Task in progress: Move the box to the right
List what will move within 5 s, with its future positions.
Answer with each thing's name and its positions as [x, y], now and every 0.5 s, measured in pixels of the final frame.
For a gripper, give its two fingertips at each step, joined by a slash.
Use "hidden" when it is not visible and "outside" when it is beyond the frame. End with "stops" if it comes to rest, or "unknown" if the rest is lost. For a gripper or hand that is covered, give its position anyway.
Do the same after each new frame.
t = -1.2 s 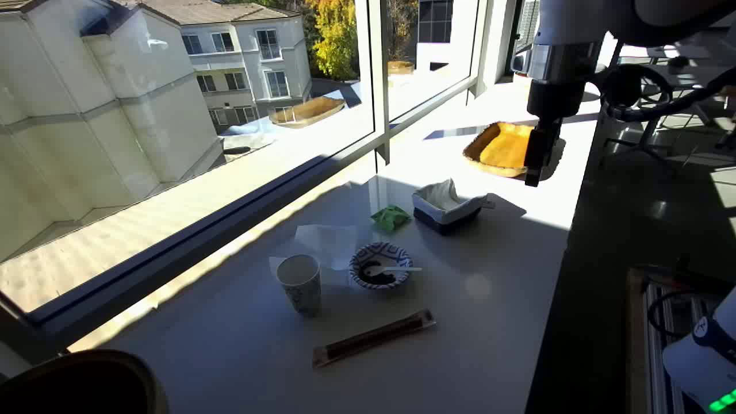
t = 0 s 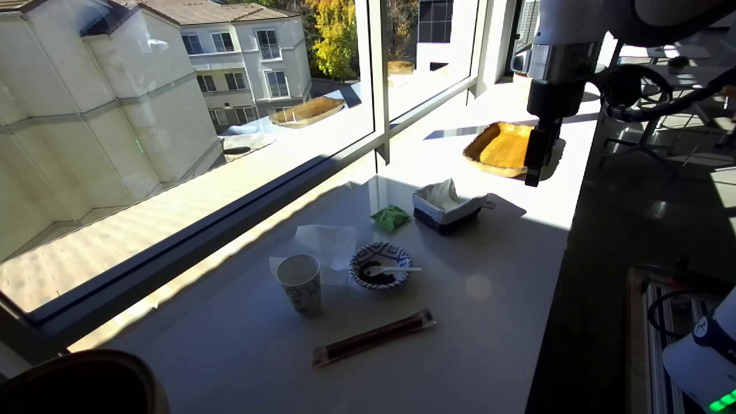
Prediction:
dark wicker box with white liner: [447, 207] [447, 207] [447, 207] [447, 207] [447, 207] [447, 207] [448, 202] [448, 190] [449, 178] [463, 141] [486, 96]
gripper: [542, 165]/[532, 184] [539, 160]/[527, 178] [520, 140]/[503, 152] [500, 149]/[482, 159] [497, 160]/[480, 167] [491, 164]/[475, 171] [477, 179]/[462, 184] [467, 189]/[461, 191] [467, 180]/[464, 181] [486, 129]/[481, 128] [521, 89]/[517, 86]

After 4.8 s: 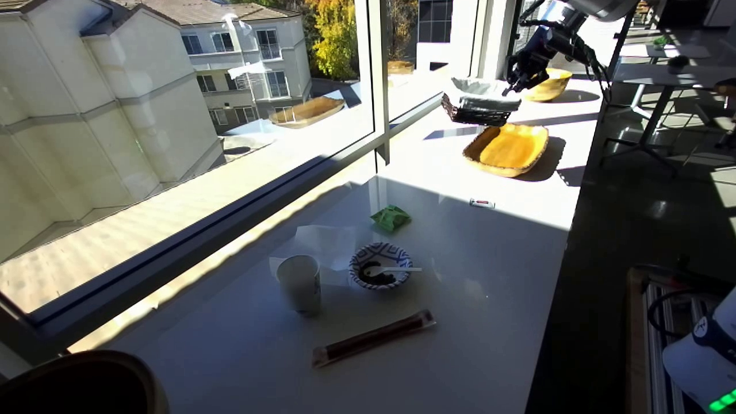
dark wicker box with white liner: [481, 101] [492, 89] [490, 92] [492, 109] [495, 122] [498, 135] [499, 143] stops
gripper: [509, 98]/[505, 97] [522, 88]/[517, 86] [519, 91]/[515, 89] [524, 109]/[519, 107] [534, 122]/[529, 120] [527, 135]/[523, 133] [528, 145]/[523, 143] [530, 149]/[523, 146] [546, 121]/[521, 115] [556, 103]/[523, 106] [583, 113]/[553, 127]

